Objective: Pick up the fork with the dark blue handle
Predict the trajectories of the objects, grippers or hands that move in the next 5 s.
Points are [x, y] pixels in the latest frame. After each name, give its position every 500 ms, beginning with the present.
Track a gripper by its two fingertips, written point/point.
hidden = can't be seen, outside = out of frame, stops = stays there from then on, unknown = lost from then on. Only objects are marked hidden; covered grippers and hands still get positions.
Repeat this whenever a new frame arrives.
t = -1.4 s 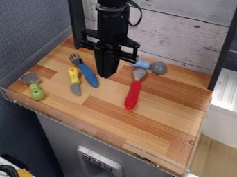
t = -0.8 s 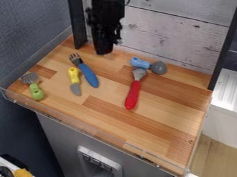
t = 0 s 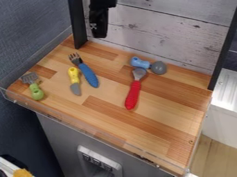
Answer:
fork with dark blue handle: [86, 72] [86, 72] [86, 72] [86, 72] [88, 71] [89, 70] [90, 68] stops
black robot gripper: [98, 37]/[101, 35] [93, 45]/[96, 42] [88, 63]/[91, 58] [87, 77]/[91, 73] [87, 78]/[91, 74] [92, 76]/[95, 72] [90, 73]/[93, 69] [89, 72]/[92, 68] [89, 72]/[92, 68] [90, 73]/[92, 69] [90, 74]/[92, 70]

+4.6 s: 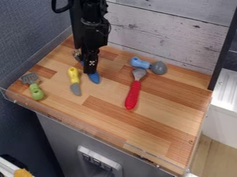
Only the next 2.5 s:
fork with dark blue handle: [88, 68] [88, 68] [90, 68] [92, 67] [93, 69] [94, 70]

